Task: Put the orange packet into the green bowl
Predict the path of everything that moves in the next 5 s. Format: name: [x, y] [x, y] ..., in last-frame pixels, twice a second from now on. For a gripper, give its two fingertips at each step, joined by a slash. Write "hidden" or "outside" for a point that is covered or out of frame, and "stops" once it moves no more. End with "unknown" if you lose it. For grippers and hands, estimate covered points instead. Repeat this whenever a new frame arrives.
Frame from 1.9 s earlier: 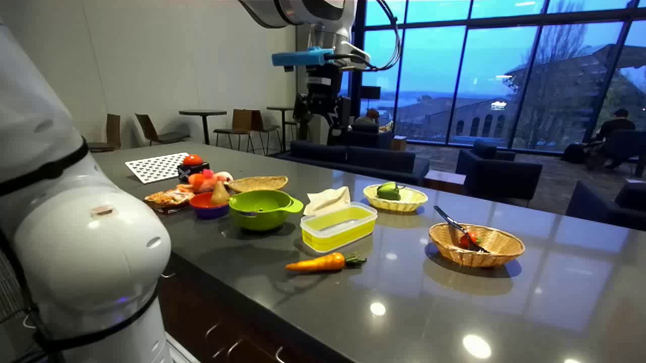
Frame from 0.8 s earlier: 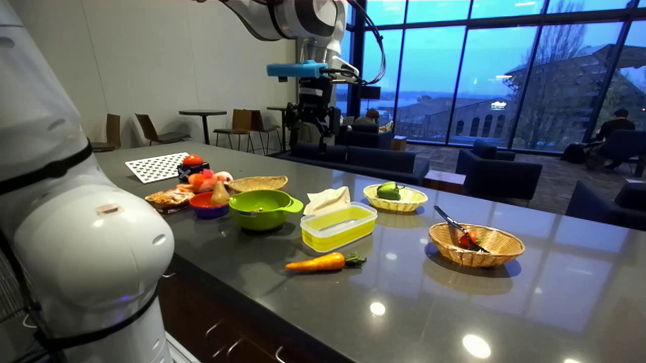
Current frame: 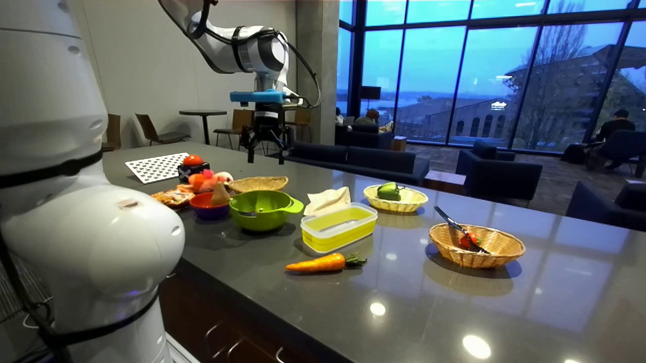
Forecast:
gripper: [280, 165]/[252, 164] [266, 162]/[237, 164] [250, 162]/[220, 165] [243, 164]/[215, 168] [247, 161]/[219, 167] [246, 165]/[219, 171] [239, 167]/[216, 175] [225, 160]/[205, 169] [210, 160]/[192, 169] [204, 173]/[188, 181] [204, 179]/[188, 184]

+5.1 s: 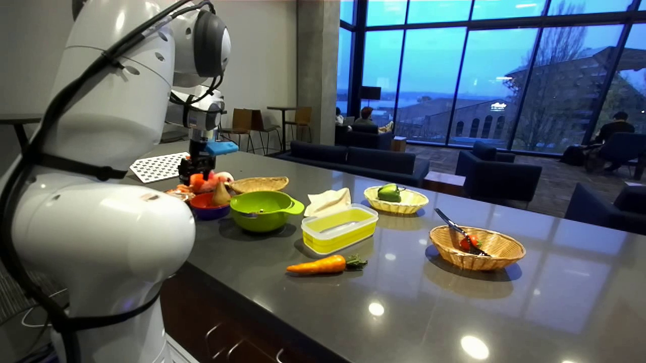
orange snack packet: [169, 199] [169, 199] [169, 199] [169, 199] [169, 199] [169, 199] [170, 198] [172, 197] [174, 195] [174, 188] [173, 173]
gripper: [205, 179]/[188, 185] [205, 181]/[187, 184] [205, 184]/[185, 185] [204, 191]/[184, 191] [203, 199]/[183, 198] [198, 198]/[183, 198] [193, 196]/[185, 196] [191, 194]/[188, 194] [190, 192]/[189, 192] [188, 184]/[187, 184] [189, 167]/[188, 167]

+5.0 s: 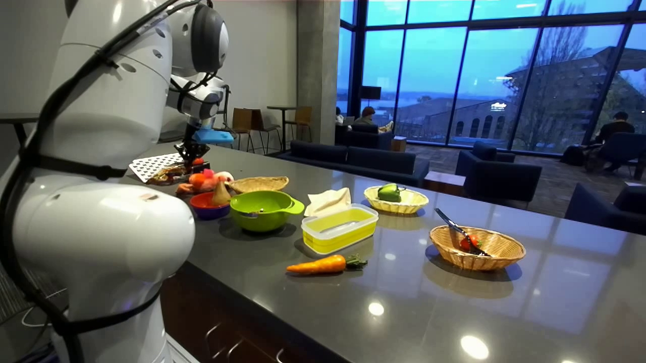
orange snack packet: [173, 173] [183, 156] [193, 140] [205, 137] [220, 133] [225, 135] [227, 139] [228, 143] [225, 143] [224, 144] [227, 150]
gripper: [189, 167]/[188, 167] [198, 140]/[197, 140] [207, 133]/[206, 133] [216, 130]/[215, 131] [228, 128]/[227, 128] [245, 138]/[244, 138] [249, 143]/[248, 142] [233, 142]/[232, 141] [228, 139]/[227, 139] [229, 141]/[227, 141] [231, 149]/[229, 149]

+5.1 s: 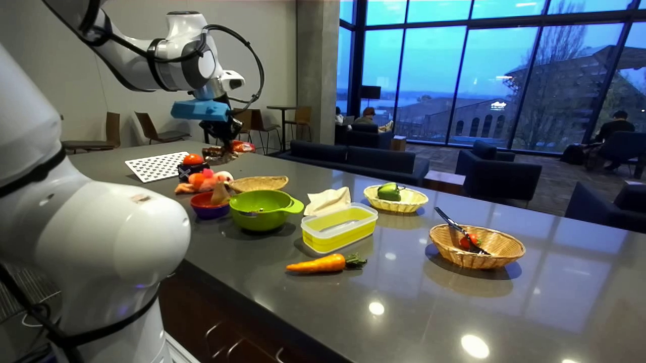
orange snack packet: [227, 150] [245, 149] [261, 166] [261, 183] [258, 193] [258, 193] [256, 196] [252, 199] stops
gripper: [231, 149]/[230, 149] [246, 145]/[245, 145] [260, 162]/[259, 162] [260, 180]/[260, 180] [258, 188]/[257, 187] [259, 189]/[258, 189] [254, 190]/[253, 190] [248, 193]/[247, 193] [248, 195]/[247, 194] [250, 196]/[247, 193] [254, 197]/[244, 186]

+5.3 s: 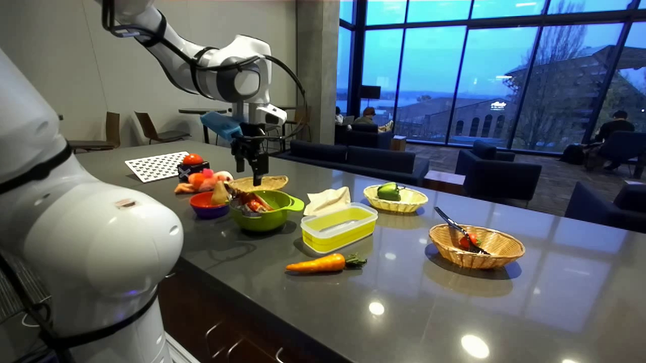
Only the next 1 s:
gripper: [257, 186]/[242, 174] [260, 166]/[242, 159] [254, 160]/[237, 157]

